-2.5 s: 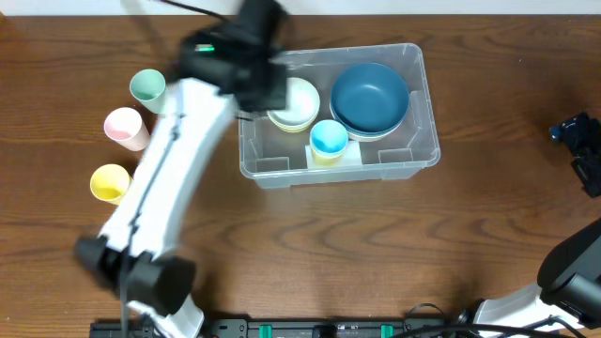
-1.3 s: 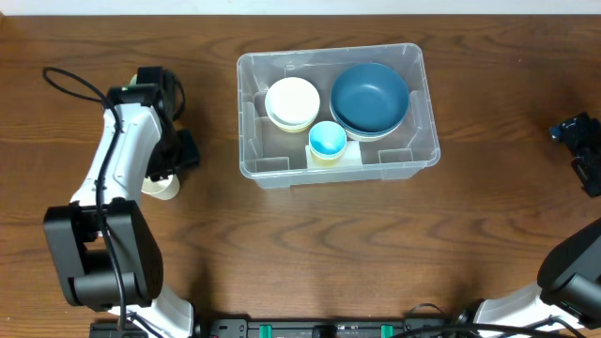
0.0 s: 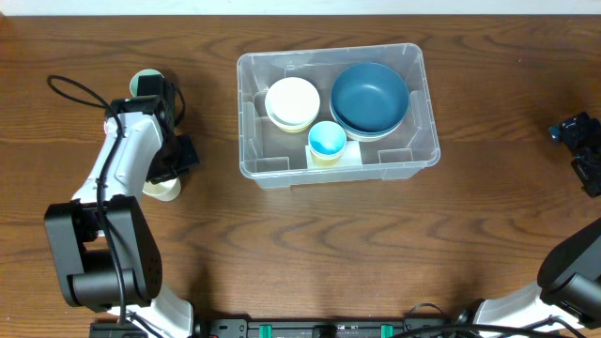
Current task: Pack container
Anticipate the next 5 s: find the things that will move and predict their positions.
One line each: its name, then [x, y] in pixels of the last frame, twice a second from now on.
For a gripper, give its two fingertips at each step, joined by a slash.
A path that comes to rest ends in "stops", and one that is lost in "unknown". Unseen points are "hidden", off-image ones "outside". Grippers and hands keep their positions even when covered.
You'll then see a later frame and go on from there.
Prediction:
cream white cup: [158, 183] hidden hidden hidden hidden hidden hidden [328, 140] stops
robot's left gripper: [176, 176]/[178, 175] [195, 162]/[196, 162] [269, 119]/[270, 119] [316, 125]/[317, 125] [343, 138]/[344, 138] [339, 136]/[340, 137] [330, 136]/[346, 145] [291, 125]/[313, 132] [134, 139]/[159, 129] [112, 174]/[133, 161] [121, 176]/[140, 164]

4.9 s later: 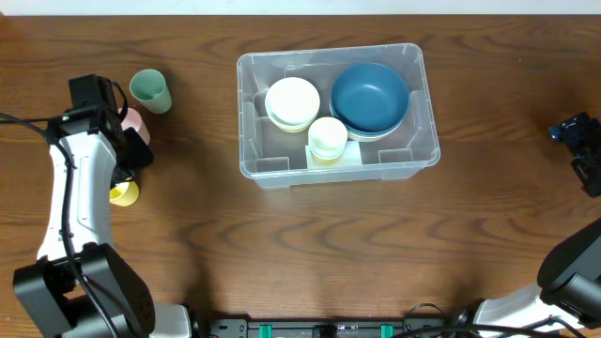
yellow cup: [114, 185] [116, 187] [137, 188] [163, 185] hidden hidden hidden hidden [273, 162] [276, 164] [274, 147]
robot's left gripper: [120, 176]/[139, 164] [129, 181]/[148, 169] [141, 183]/[142, 182] [218, 176]/[219, 176] [197, 130]/[198, 130] [276, 118]/[277, 118] [284, 136]/[284, 136] [284, 151]/[285, 151] [285, 163]/[286, 163] [274, 159]/[298, 163] [240, 111]/[266, 110]

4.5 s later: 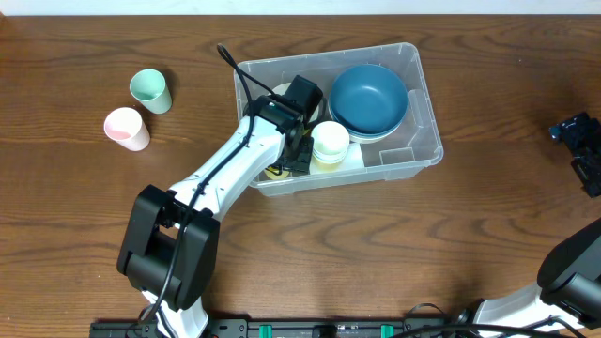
yellow cup: [276, 164] [274, 147] [279, 159] stops
robot's left gripper: [274, 159]/[298, 163] [240, 111]/[266, 110] [222, 96]/[250, 94] [219, 95]/[246, 93] [169, 73]/[191, 68] [152, 76]/[176, 73] [137, 80]/[160, 76] [150, 86]/[169, 84] [150, 86]/[169, 84] [140, 76]/[167, 73] [153, 80]/[171, 77]

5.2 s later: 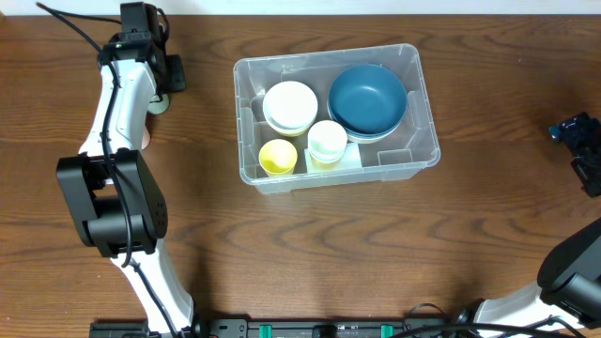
mint green cup: [150, 93] [150, 93] [147, 98] [156, 100] hidden hidden [257, 136] [264, 149] [273, 152] [279, 154] [280, 154]
robot's left gripper: [154, 84]/[172, 81] [151, 88]/[169, 85] [161, 94]/[162, 94] [169, 93]/[170, 92] [192, 66]/[193, 66] [251, 112]/[252, 112] [272, 137]/[273, 137] [276, 143]/[277, 144] [283, 146]/[284, 147] [271, 143]/[302, 153] [236, 122]/[273, 129]

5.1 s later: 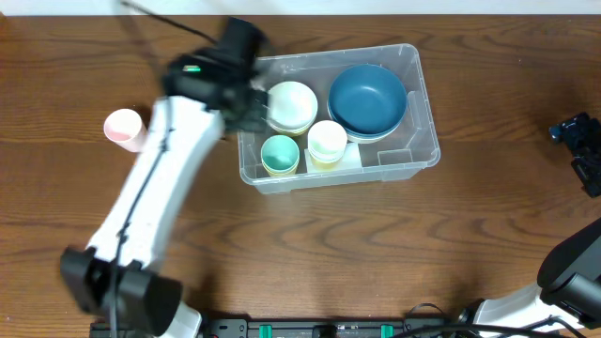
pink cup: [127, 129] [127, 129] [127, 129] [127, 129] [131, 127] [137, 118] hidden hidden [268, 144] [279, 150] [280, 151]
robot's left gripper: [210, 112]/[251, 115] [107, 98]/[151, 80] [123, 113]/[164, 105] [126, 116]/[154, 111] [147, 131]/[149, 131] [157, 109]/[158, 109] [238, 92]/[240, 92] [283, 130]/[284, 131] [287, 145]/[288, 145] [291, 151]/[297, 153] [273, 145]/[301, 157]

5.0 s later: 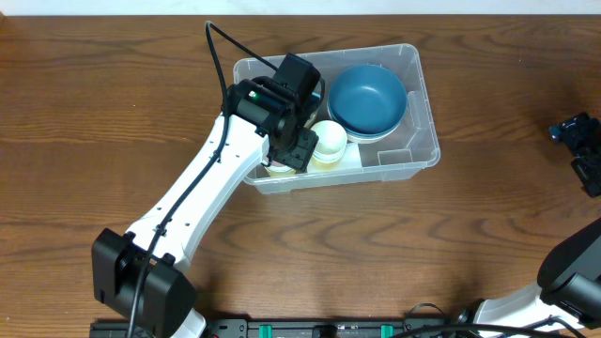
robot's left gripper: [273, 145]/[301, 157] [226, 127]/[281, 144] [142, 216]/[208, 241] [108, 268]/[176, 295] [96, 183]/[172, 196] [144, 159]/[208, 167] [152, 172]/[212, 178] [161, 177]/[214, 181] [172, 187]/[222, 192] stops

